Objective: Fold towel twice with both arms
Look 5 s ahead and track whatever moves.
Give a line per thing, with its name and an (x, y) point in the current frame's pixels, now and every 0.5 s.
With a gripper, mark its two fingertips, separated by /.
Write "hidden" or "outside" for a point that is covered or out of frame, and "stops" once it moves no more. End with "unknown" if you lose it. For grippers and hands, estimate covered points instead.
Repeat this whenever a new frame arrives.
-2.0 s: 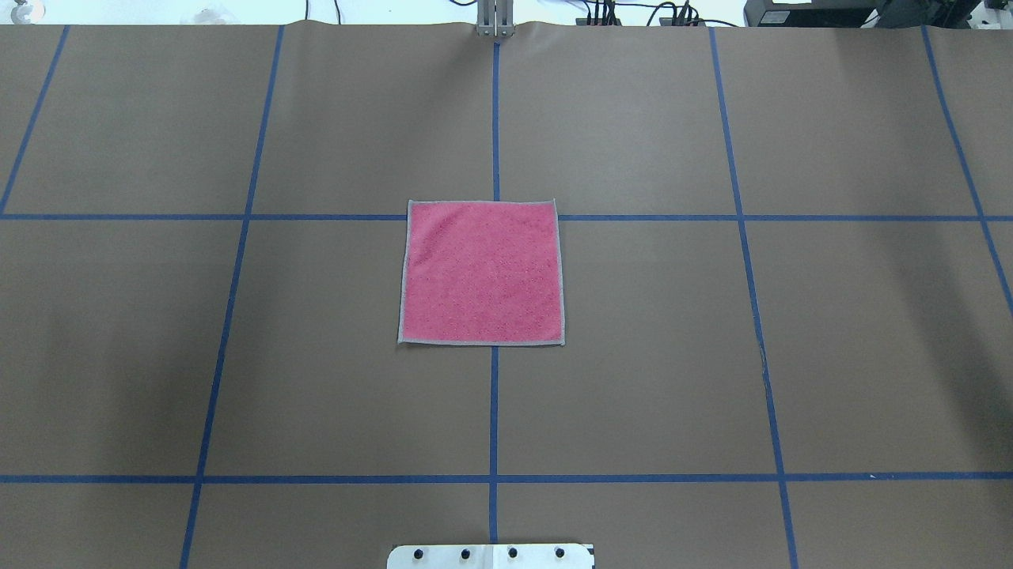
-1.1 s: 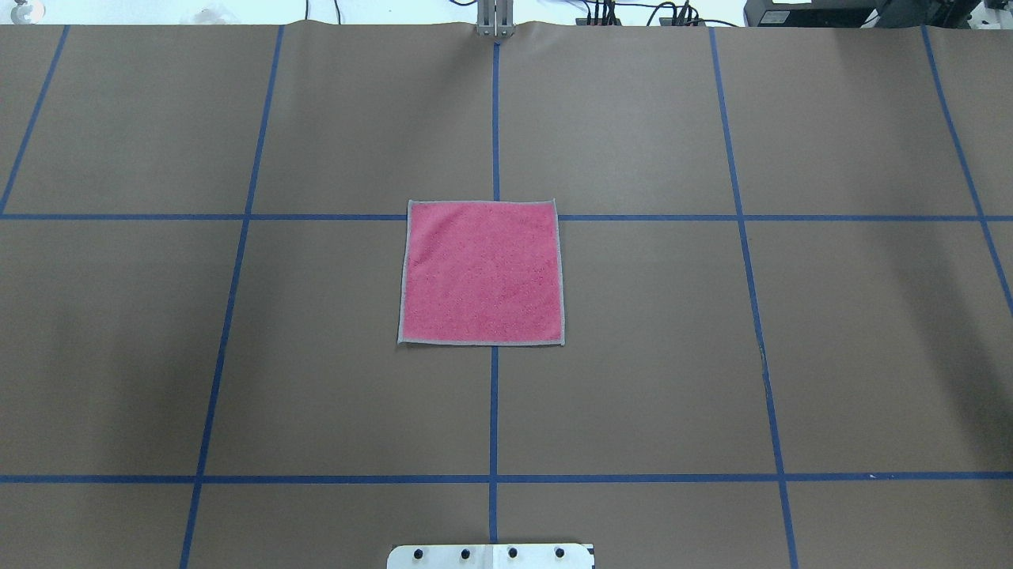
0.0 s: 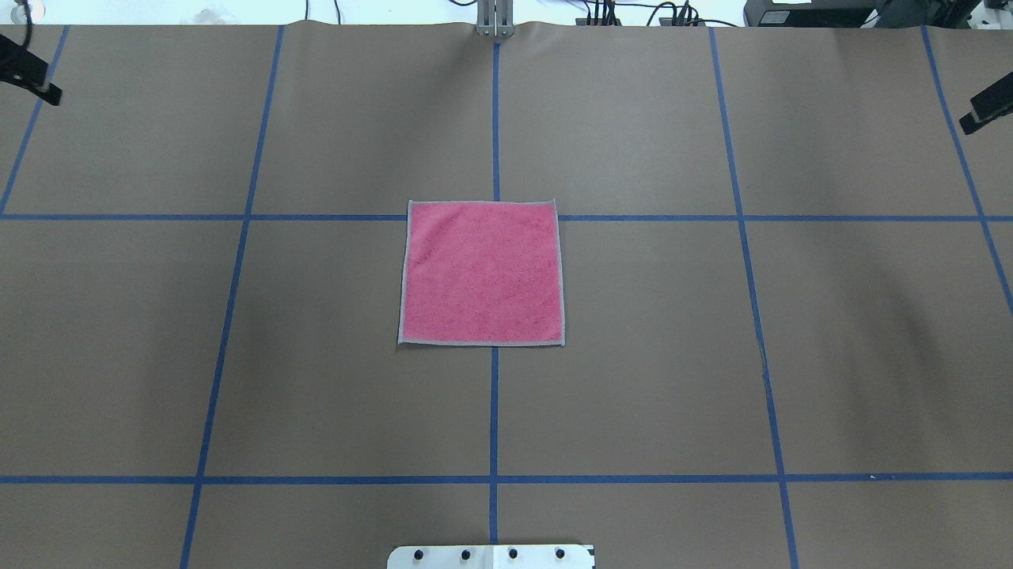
robot's left gripper: outside/(58, 103) (159, 154)/(218, 137) (276, 219)/(328, 190) (353, 274)/(401, 242) (384, 314)/(433, 285) (389, 332)/(438, 305) (391, 339)/(439, 313) (399, 337)/(435, 318) stops
robot's right gripper: (968, 128)/outside (849, 138)/(910, 142) (754, 168)/(808, 187) (694, 206)/(745, 228) (640, 245)/(691, 264) (624, 256)/(673, 276) stops

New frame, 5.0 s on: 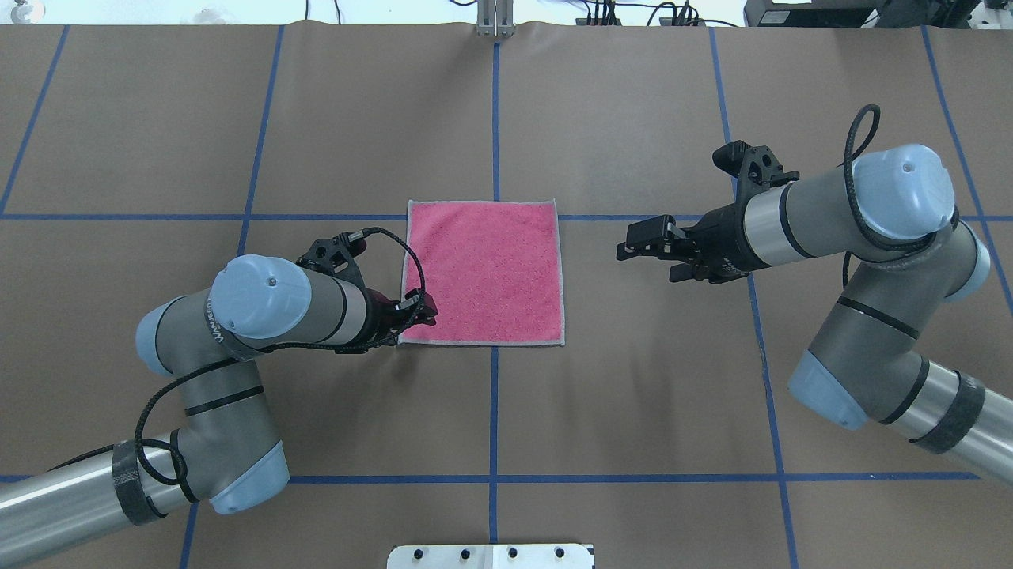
robot's left gripper: (396, 339)/(433, 320) (397, 340)/(433, 321) (400, 340)/(432, 324) (403, 340)/(430, 326) (413, 334)/(418, 331) (420, 332)/(421, 331) stops
robot's right gripper: (619, 254)/(668, 274) (620, 253)/(668, 273) (621, 251)/(670, 271) (623, 249)/(671, 270) (622, 251)/(671, 271) (618, 260)/(667, 280) (577, 258)/(626, 281) (553, 276)/(602, 297) (533, 293)/(582, 311) (530, 303)/(579, 320) (530, 310)/(576, 326)

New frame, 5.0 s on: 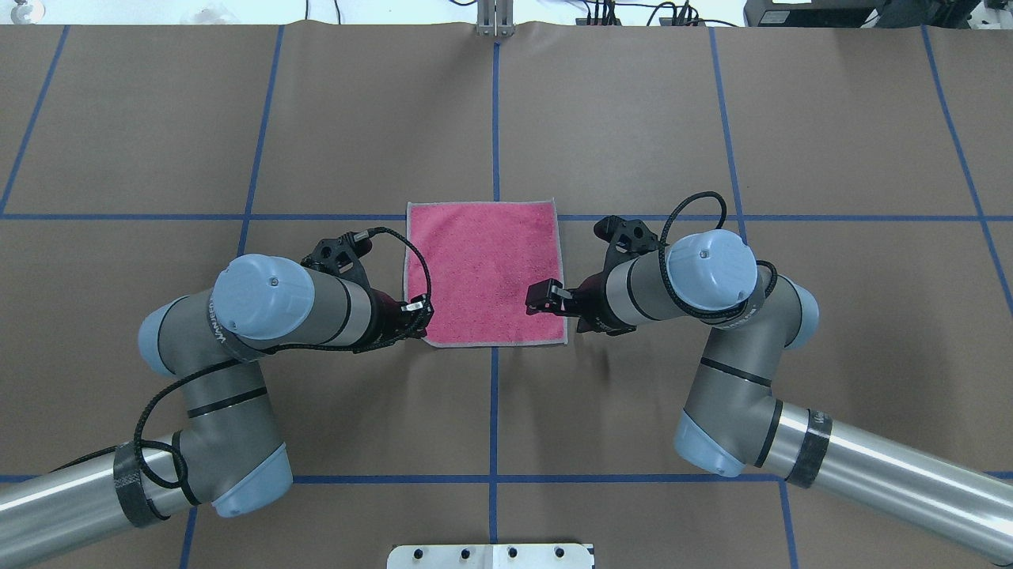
pink towel with grey backing: (484, 273) (484, 273) (484, 273) (484, 273) (483, 273) (483, 271) (483, 262) (483, 256) (483, 241) stops
robot's left gripper: (423, 332)/(424, 331) (423, 332)/(423, 331) (422, 333)/(423, 333) (423, 334)/(423, 334) (423, 334)/(423, 334) (429, 327)/(430, 327) (423, 294)/(424, 293) (423, 274)/(424, 274) (421, 243)/(422, 243) (415, 233)/(415, 233) (411, 234)/(412, 233)
robot's right gripper: (530, 310)/(576, 326) (530, 313)/(575, 329) (531, 314)/(572, 328) (535, 317)/(564, 327) (539, 319)/(556, 325) (546, 318)/(547, 318) (544, 299)/(545, 300) (543, 276)/(544, 276) (541, 255)/(542, 255) (544, 231)/(545, 231) (538, 217)/(539, 218)

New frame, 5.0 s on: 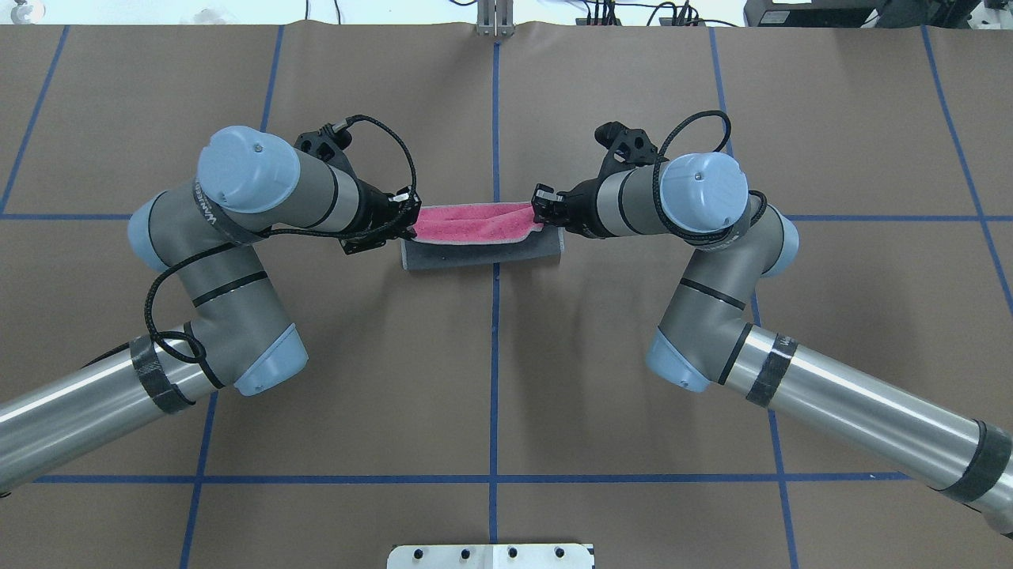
robot's left gripper: (411, 234)/(412, 233) (410, 233)/(411, 233) (410, 233)/(411, 232) (412, 232)/(413, 232) (414, 241)/(415, 241) (413, 248)/(414, 248) (413, 248)/(414, 247) (410, 251)/(425, 239) (390, 251)/(433, 214) (373, 230)/(417, 191) (363, 223)/(407, 185)
robot's right gripper: (538, 217)/(539, 217) (543, 211)/(544, 211) (547, 205)/(547, 205) (544, 205)/(545, 206) (540, 213)/(541, 213) (539, 218)/(540, 218) (541, 219)/(542, 219) (537, 216)/(545, 220) (522, 204)/(561, 227) (509, 206)/(553, 234) (508, 222)/(550, 256)

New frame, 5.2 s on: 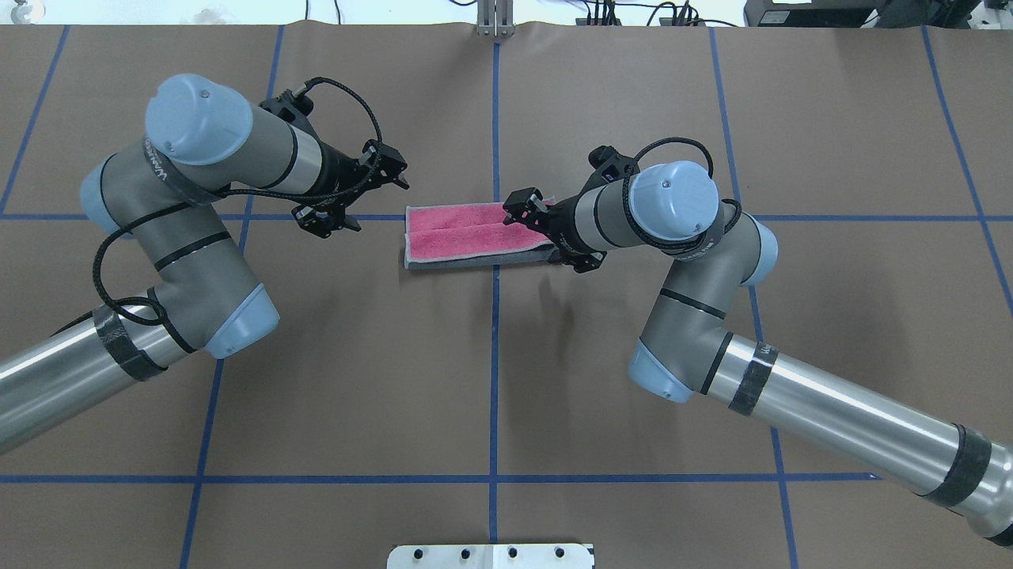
robot's left gripper: (360, 224)/(404, 186) (358, 226)/(402, 188) (357, 225)/(401, 187) (355, 225)/(399, 187) (352, 225)/(396, 187) (351, 224)/(395, 186) (349, 223)/(393, 185) (348, 220)/(391, 182) (343, 216)/(387, 177) (338, 209)/(382, 169) (337, 207)/(380, 167)
robot's right gripper: (509, 220)/(550, 255) (512, 215)/(553, 249) (508, 212)/(549, 247) (505, 211)/(546, 246) (498, 207)/(539, 242) (496, 198)/(537, 232) (495, 194)/(535, 228) (489, 184)/(529, 219) (491, 171)/(531, 206) (493, 157)/(533, 192) (491, 149)/(531, 184)

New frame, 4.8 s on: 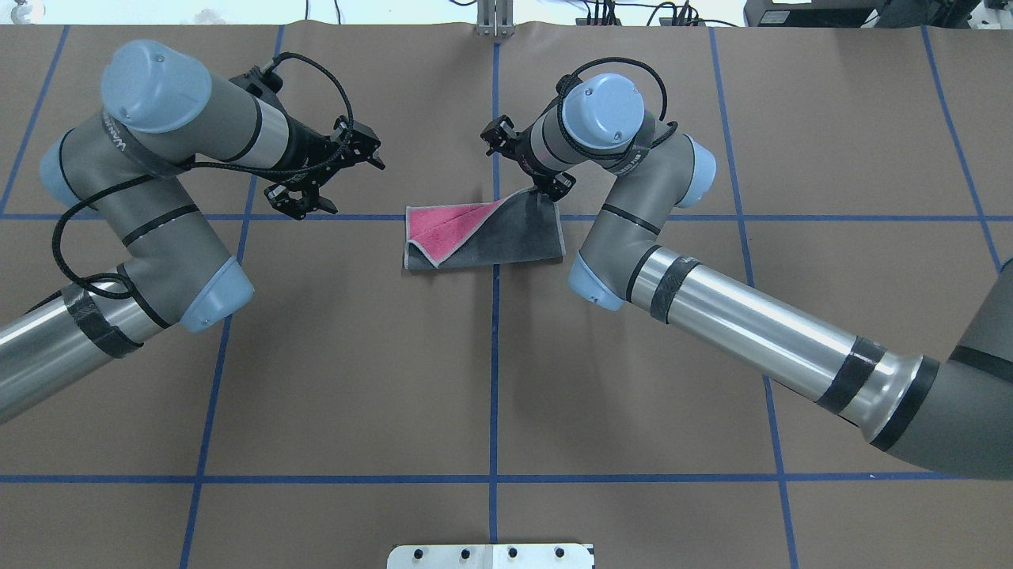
robot's left gripper: (336, 207)/(380, 167) (336, 207)/(379, 167) (334, 206)/(378, 167) (325, 207)/(369, 169) (319, 209)/(363, 171) (314, 205)/(358, 167) (318, 206)/(362, 168) (345, 227)/(389, 189) (401, 262)/(444, 226) (416, 273)/(458, 238) (423, 271)/(465, 237)
robot's right gripper: (492, 152)/(532, 187) (485, 150)/(526, 185) (475, 173)/(516, 208) (459, 193)/(502, 227) (451, 191)/(494, 224) (446, 196)/(489, 229) (451, 170)/(494, 204) (470, 145)/(512, 180) (480, 143)/(522, 178) (486, 141)/(529, 175) (492, 140)/(535, 174)

